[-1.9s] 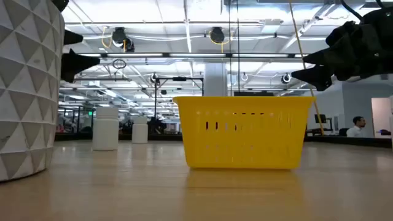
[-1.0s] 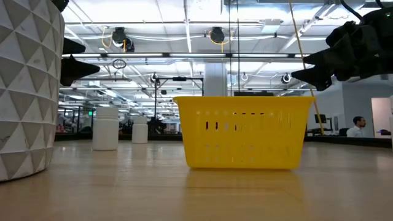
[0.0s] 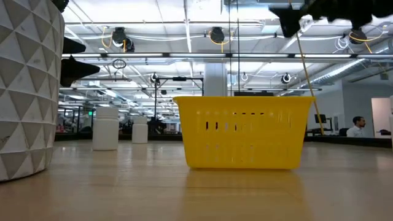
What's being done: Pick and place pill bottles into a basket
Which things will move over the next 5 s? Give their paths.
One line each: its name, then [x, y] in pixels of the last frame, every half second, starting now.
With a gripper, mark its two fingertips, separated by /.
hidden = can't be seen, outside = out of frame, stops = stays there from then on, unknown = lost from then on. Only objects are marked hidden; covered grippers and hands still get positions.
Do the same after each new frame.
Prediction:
robot's right gripper: outside/[275, 2] outside outside outside outside outside outside outside outside outside outside

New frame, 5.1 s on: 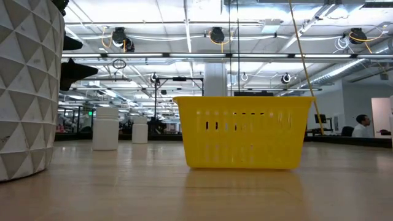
white pill bottle: hidden hidden hidden hidden hidden hidden hidden hidden [323, 64] [297, 71] [265, 80]
robot's right gripper: outside outside outside outside outside outside outside outside [344, 43]/[319, 59] [275, 53]/[263, 64] [250, 55]/[241, 64]

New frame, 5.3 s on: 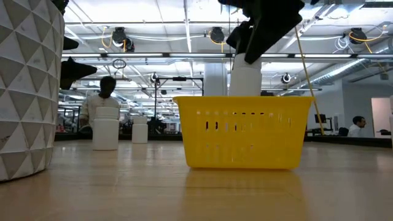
white pill bottle: [246, 85] [245, 108] [247, 121] [249, 128] stops
robot's right gripper: [245, 68]/[236, 76] [244, 93]/[234, 98] [249, 115]/[239, 118] [249, 107]/[236, 112] [275, 43]/[255, 59] [359, 43]/[335, 57] outside outside/[391, 51] outside outside outside

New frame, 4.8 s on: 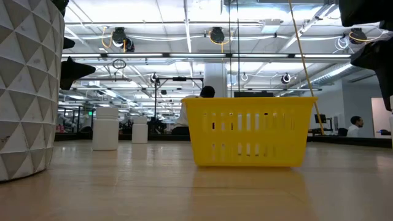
yellow plastic basket: [249, 131] [249, 131] [249, 131] [249, 131] [249, 131] [249, 131] [249, 131] [249, 131] [262, 131] stops
white pill bottle: [392, 125] [392, 125] [391, 117] [322, 41] [268, 53] [269, 62] [269, 71] [264, 91] [265, 118] [262, 126] [260, 128]
robot's right gripper: outside outside outside [328, 8]/[304, 30] [277, 35]/[261, 50] [272, 60]/[254, 76] [277, 52]/[257, 68] [268, 71]/[250, 81] [273, 112]/[255, 118] [267, 116]/[251, 119] [269, 117]/[249, 120]

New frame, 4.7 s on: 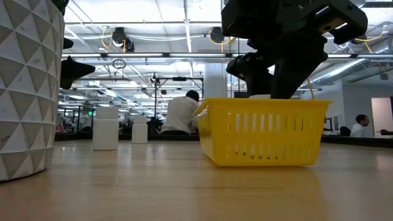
robot's left gripper: [95, 70]/[73, 46] [95, 70]/[73, 46] [96, 70]/[75, 48] [101, 98]/[90, 88] [104, 91]/[89, 79] [102, 92]/[85, 78] stops
robot's right gripper: [270, 117]/[252, 120] [273, 115]/[251, 118] [270, 66]/[254, 70] [247, 80]/[240, 78] [243, 93]/[240, 92] [245, 97]/[243, 95] [249, 113]/[248, 111] [245, 112]/[244, 111] [244, 112]/[245, 110] stops

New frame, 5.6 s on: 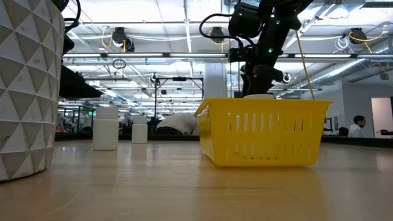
white pill bottle: hidden hidden hidden hidden hidden hidden hidden hidden hidden [241, 78] [238, 41]
robot's right gripper: [245, 109]/[242, 105] [250, 111]/[246, 110] [245, 108]/[243, 109] [246, 114]/[244, 114] [246, 116]/[244, 115] [248, 119]/[246, 119] [251, 125]/[250, 124] [248, 123]/[247, 123] [252, 117]/[250, 118] [241, 69]/[238, 73] outside/[249, 10]

